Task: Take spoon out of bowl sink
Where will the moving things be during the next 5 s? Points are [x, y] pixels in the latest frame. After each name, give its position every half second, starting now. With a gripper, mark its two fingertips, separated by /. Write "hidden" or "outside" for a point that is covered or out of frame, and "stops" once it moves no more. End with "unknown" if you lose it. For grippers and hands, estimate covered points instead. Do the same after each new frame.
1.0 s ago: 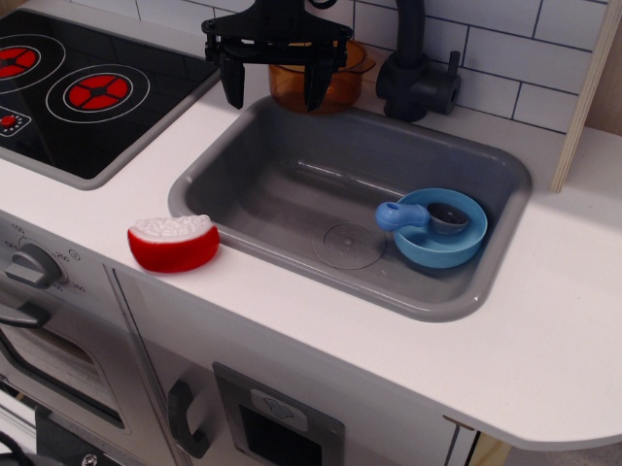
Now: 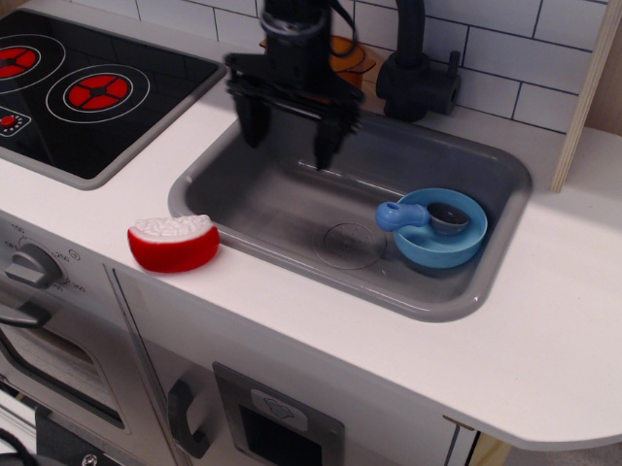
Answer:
gray spoon with blue handle: [422, 217] [422, 217] [422, 217] [422, 218] [423, 218] [426, 206] [425, 164] [359, 176] [302, 153] [301, 175] [306, 194]
black robot gripper: [254, 146]/[322, 168] [314, 164]/[368, 203] [328, 183]/[379, 227] [351, 209]/[394, 252] [360, 217]/[389, 246] [367, 209]/[390, 233] [358, 174]/[383, 195] [293, 170]/[308, 193] [239, 153]/[252, 175] [240, 174]/[257, 197] [242, 178]/[273, 207]

